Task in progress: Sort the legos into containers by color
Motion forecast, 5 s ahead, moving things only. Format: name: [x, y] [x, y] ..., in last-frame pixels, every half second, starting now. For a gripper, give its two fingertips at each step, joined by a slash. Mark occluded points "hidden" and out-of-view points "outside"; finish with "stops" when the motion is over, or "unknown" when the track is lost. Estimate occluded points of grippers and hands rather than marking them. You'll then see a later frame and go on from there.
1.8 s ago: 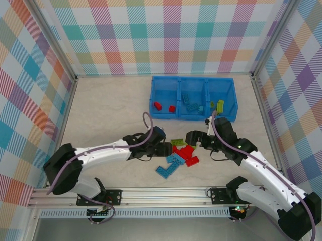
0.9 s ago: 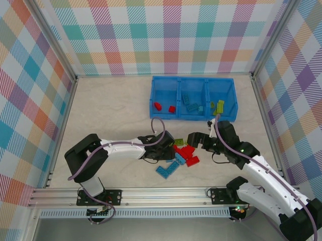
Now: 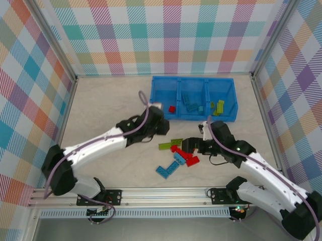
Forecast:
square red lego brick: [190, 149] [190, 149] [190, 149] [189, 149] [189, 149] [192, 146] [196, 143] [204, 144] [204, 144] hidden hidden
square green lego brick: hidden [189, 143] [189, 143] hidden hidden hidden hidden [203, 132] stops
robot's left gripper: [162, 124]/[166, 124] [192, 92]/[198, 92] [185, 95]/[194, 95] [145, 120]/[157, 134] [143, 141]/[150, 159] [143, 143]/[149, 162] [136, 137]/[146, 157] [135, 136]/[145, 156] [144, 146]/[149, 167] [147, 153]/[149, 175] [127, 129]/[142, 146]
robot's right gripper: [182, 145]/[196, 146] [192, 141]/[207, 143] [193, 142]/[209, 144] [187, 146]/[202, 147] [186, 146]/[199, 153] [189, 146]/[196, 150] [175, 116]/[180, 118] [181, 125]/[193, 127] [195, 141]/[211, 145] [200, 145]/[207, 147] [164, 114]/[171, 113]

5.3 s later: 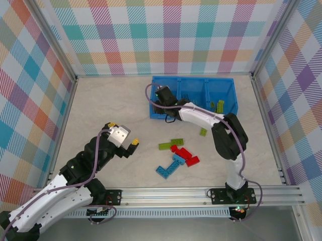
square green lego brick: [203, 132] [203, 132] hidden hidden hidden hidden hidden [226, 112] stops
robot's left gripper: [118, 125]/[136, 138] [119, 125]/[136, 138] [144, 145]/[150, 165] [144, 145]/[149, 166] [144, 145]/[149, 165] stops
robot's right gripper: [157, 105]/[164, 104] [158, 103]/[169, 101] [201, 125]/[212, 128] [198, 131]/[209, 134] [203, 135]/[207, 136] [219, 112]/[224, 114] [216, 97]/[225, 100] [191, 110]/[201, 111] [173, 143]/[187, 142] [171, 143]/[184, 142] [173, 141]/[183, 141]

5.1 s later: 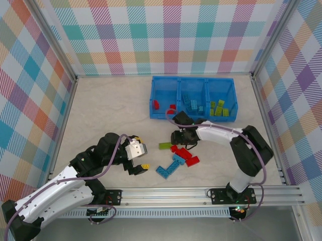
blue lego brick: [163, 172] [163, 172] [163, 172] [163, 172] hidden [163, 172] hidden hidden hidden [192, 96] [192, 96]
robot's left gripper: [143, 143]/[149, 164] [142, 143]/[148, 163] [141, 142]/[148, 162] [142, 142]/[149, 162] [162, 161]/[161, 182] [165, 163]/[159, 180] [163, 169]/[161, 174] [169, 152]/[169, 158] [193, 99]/[197, 105] [188, 96]/[197, 107] [155, 115]/[164, 134]
robot's right gripper: [175, 141]/[185, 141] [213, 106]/[222, 110] [216, 92]/[228, 98] [199, 110]/[210, 115] [186, 141]/[197, 143] [186, 140]/[198, 142] [188, 145]/[199, 146] [189, 143]/[200, 145] [200, 136]/[211, 139] [202, 140]/[214, 144] [189, 150]/[201, 151]

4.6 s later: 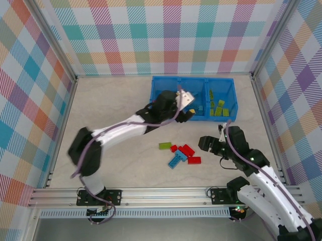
long red lego brick: [189, 150] [189, 150] [189, 150] [190, 145] [187, 139] [174, 111] [166, 96] [167, 100] [167, 104] stops
robot's left gripper: [183, 98]/[193, 110] [150, 123]/[157, 143] [146, 138]/[149, 158] [146, 138]/[149, 158] [146, 139]/[148, 160] [144, 145]/[144, 167] [140, 135]/[144, 156] [141, 136]/[145, 157] [147, 142]/[148, 165] [153, 149]/[152, 172] [153, 149]/[152, 172]
robot's right gripper: [200, 141]/[212, 145] [188, 150]/[198, 150] [189, 151]/[196, 151] [192, 145]/[198, 145] [186, 144]/[195, 144] [185, 129]/[188, 128] [159, 92]/[162, 91] [159, 97]/[166, 95] [191, 139]/[201, 140] [187, 164]/[203, 163] [187, 160]/[199, 159]

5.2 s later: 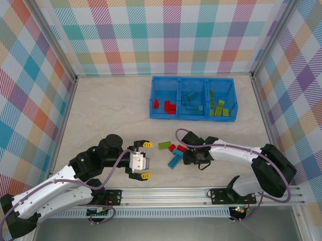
long green lego brick: [165, 145] [165, 145] [165, 145] [165, 145] [165, 145] [165, 145] [165, 145] [167, 143] [183, 126] [215, 96] [217, 100]
robot's left gripper: [153, 149]/[152, 172] [150, 144]/[151, 167] [144, 137]/[149, 158] [146, 138]/[150, 160] [152, 145]/[152, 166] [164, 141]/[162, 158] [164, 141]/[165, 153] [162, 144]/[163, 148] [174, 124]/[176, 129] [214, 92]/[217, 96] [214, 94]/[220, 102]
robot's right gripper: [188, 160]/[199, 159] [179, 130]/[190, 128] [158, 101]/[167, 98] [159, 99]/[172, 95] [179, 131]/[193, 123] [182, 149]/[196, 142] [185, 149]/[197, 143] [185, 149]/[197, 143] [190, 143]/[204, 139] [208, 136]/[225, 138] [208, 136]/[225, 139]

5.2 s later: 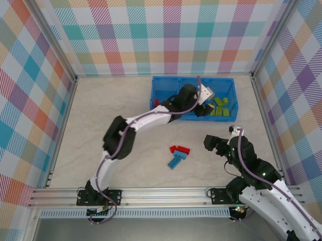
light blue lego brick: [180, 155] [180, 155] [180, 155] [183, 151] [185, 149] stops
long red lego brick: [184, 150] [184, 150] [184, 150] [189, 151] [193, 152] [194, 152] [196, 150] hidden [161, 102] stops
robot's left gripper: [207, 99]/[213, 107] [158, 118]/[164, 135] [146, 149]/[145, 171] [145, 149]/[144, 171] [145, 149]/[144, 171] [146, 149]/[144, 171] [146, 151]/[144, 174] [140, 136]/[146, 157] [139, 134]/[147, 154] [146, 142]/[148, 164] [149, 150]/[147, 171]
robot's right gripper: [207, 136]/[224, 140] [185, 146]/[202, 144] [178, 150]/[191, 148] [182, 144]/[189, 144] [193, 144]/[196, 145] [191, 148]/[198, 149] [190, 140]/[193, 141] [164, 105]/[166, 104] [159, 96]/[166, 95] [164, 122]/[174, 119] [167, 148]/[177, 141]

